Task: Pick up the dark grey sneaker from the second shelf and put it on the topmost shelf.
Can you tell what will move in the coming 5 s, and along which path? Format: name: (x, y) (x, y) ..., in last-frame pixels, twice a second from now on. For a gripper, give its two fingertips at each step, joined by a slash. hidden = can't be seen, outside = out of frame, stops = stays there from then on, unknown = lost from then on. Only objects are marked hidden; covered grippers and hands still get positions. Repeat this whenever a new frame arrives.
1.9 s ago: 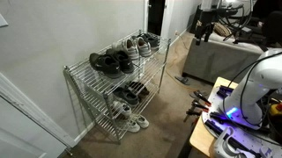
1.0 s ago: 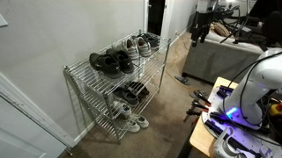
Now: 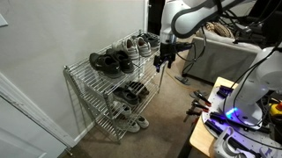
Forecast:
gripper: (169, 68)/(159, 72) (165, 75)/(155, 80) (164, 75)/(154, 79) (164, 82)/(155, 87) (162, 86)/(155, 93) (161, 80)/(155, 86) (160, 80)/(155, 87) (151, 83)/(145, 91) (143, 89)/(136, 96) (139, 89)/(131, 95) (139, 88)/(130, 93)

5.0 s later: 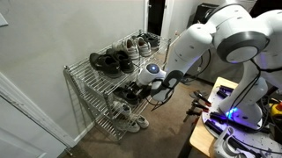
dark grey sneaker: (126, 96) (126, 96) (126, 96) (126, 96) (126, 96) (126, 96) (126, 96) (127, 96) (129, 95) (134, 95) (142, 92)
gripper: (139, 88)/(130, 93) (139, 88)/(130, 93) (142, 89)/(133, 94) (142, 89)/(134, 94) (142, 89)/(133, 95) (141, 93)/(133, 98) (139, 95)/(134, 98) (137, 97)/(136, 98) (140, 96)/(139, 97) (146, 97)/(145, 97) (155, 94)/(154, 94)

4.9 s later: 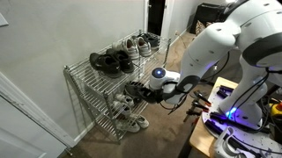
dark grey sneaker: (141, 93) (151, 88) (161, 82) (167, 74) (172, 66) (175, 58) (174, 52) (173, 49) (174, 46) (173, 37) (168, 32)
gripper: (154, 94)/(153, 95) (162, 89)/(161, 89) (173, 82)/(172, 82) (179, 75)/(178, 76) (186, 69)/(184, 69) (184, 64)/(182, 63) (180, 57)/(179, 57) (181, 56)/(179, 56) (181, 54)/(180, 54) (181, 43)/(180, 43) (176, 37)/(175, 37)

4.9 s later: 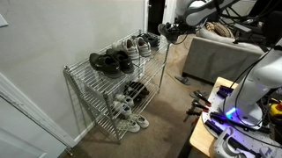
dark grey sneaker: (168, 32) (167, 32) (166, 31) (165, 32) (163, 34) (159, 34) (158, 35) (157, 35) (157, 35) (158, 37) (159, 39)
gripper: (177, 37)/(176, 37) (173, 36)/(172, 36) (173, 35)/(172, 35) (173, 36)/(172, 36) (172, 37)/(171, 37) (167, 37)/(166, 37) (166, 38)/(165, 38) (166, 37)/(165, 37) (166, 37)/(165, 37) (167, 37)/(164, 38) (171, 34)/(163, 36)

